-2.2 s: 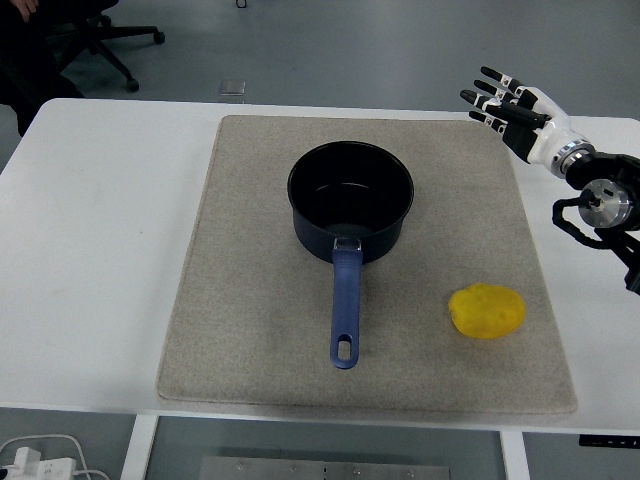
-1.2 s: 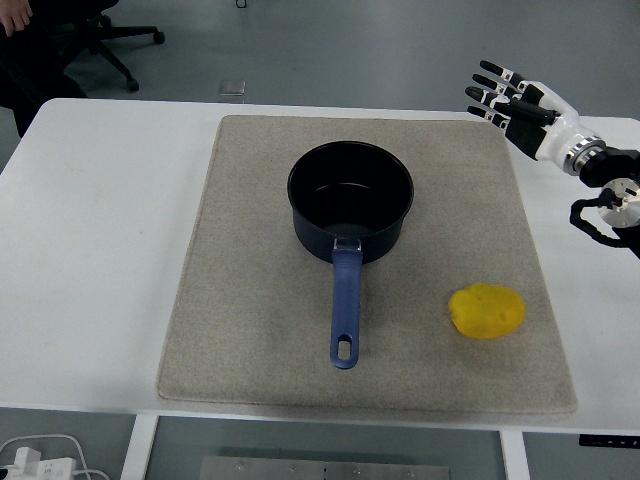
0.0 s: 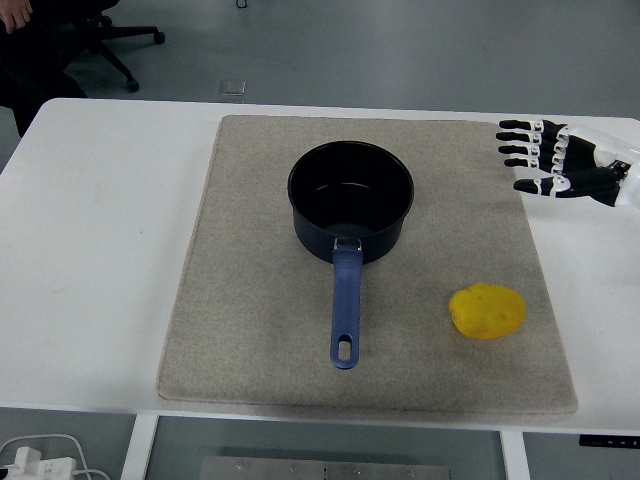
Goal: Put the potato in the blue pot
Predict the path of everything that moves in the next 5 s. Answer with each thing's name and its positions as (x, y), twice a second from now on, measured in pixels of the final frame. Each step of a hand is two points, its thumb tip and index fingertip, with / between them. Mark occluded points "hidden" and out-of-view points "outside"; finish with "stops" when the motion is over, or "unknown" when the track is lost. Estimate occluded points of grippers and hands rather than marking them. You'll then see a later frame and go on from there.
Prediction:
five-fingered robot hand: (515, 185)/(500, 124) (549, 215)/(529, 148) (581, 248)/(552, 179) (578, 279)/(540, 207) (574, 298)/(530, 224) (552, 312)/(507, 237) (515, 325)/(473, 250) (499, 335)/(458, 260) (488, 345)/(447, 269) (475, 342)/(436, 265) (463, 339)/(429, 278)

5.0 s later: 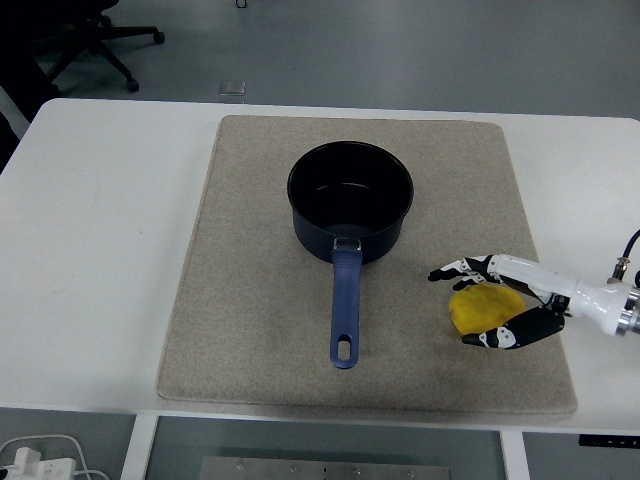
yellow potato: (487, 311) (487, 311) (487, 311) (487, 311) (487, 314) (488, 318) (494, 327) stops
five-fingered robot hand: (463, 339)/(429, 278) (466, 337)/(432, 270) (473, 340)/(437, 266) (476, 338)/(442, 267) (471, 335)/(439, 280) (462, 334)/(435, 300) (460, 321)/(451, 319) (467, 327)/(444, 294) (474, 339)/(437, 270) (490, 356)/(449, 287) (499, 358)/(457, 290)

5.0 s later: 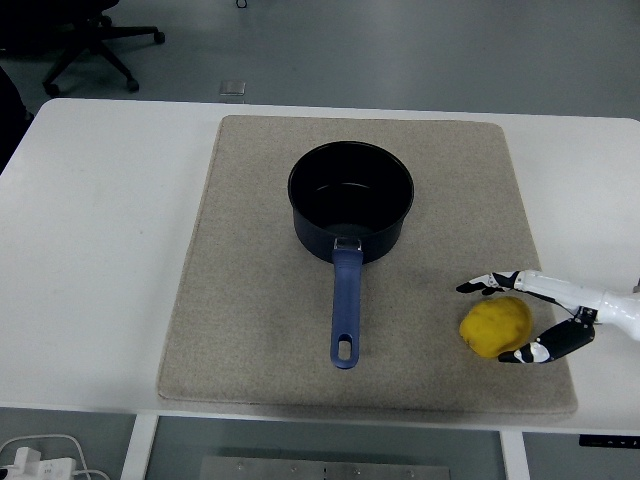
yellow potato: (495, 327) (497, 323) (498, 319) (497, 306) (493, 258) (466, 207) (400, 179) (348, 158) (328, 150) (319, 163) (324, 172)
five-fingered robot hand: (499, 358)/(457, 289) (497, 349)/(464, 300) (496, 342)/(467, 300) (494, 329)/(466, 287) (489, 282)/(461, 239) (461, 232)/(434, 188) (395, 204)/(368, 160) (341, 181)/(315, 138) (321, 172)/(296, 131) (311, 184)/(288, 145) (315, 191)/(293, 154)

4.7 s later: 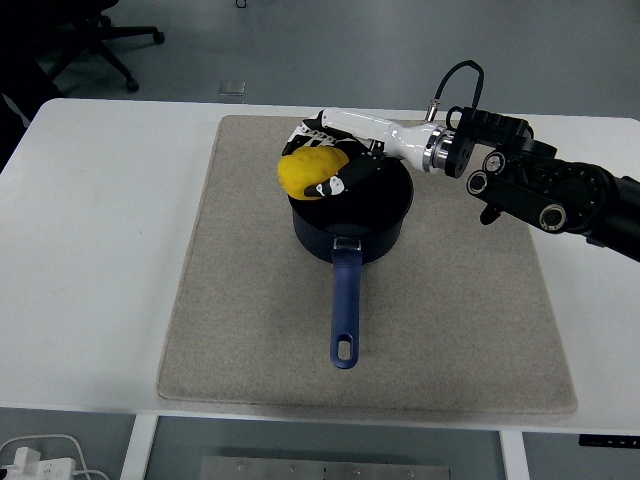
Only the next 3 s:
yellow potato: (314, 172) (329, 172) (340, 169) (335, 185) (330, 199) stops
five-fingered robot hand: (305, 192)/(283, 154) (320, 191)/(299, 154) (331, 188)/(311, 151) (338, 185)/(313, 127) (354, 171)/(327, 97) (388, 143)/(365, 68) (435, 112)/(430, 35)

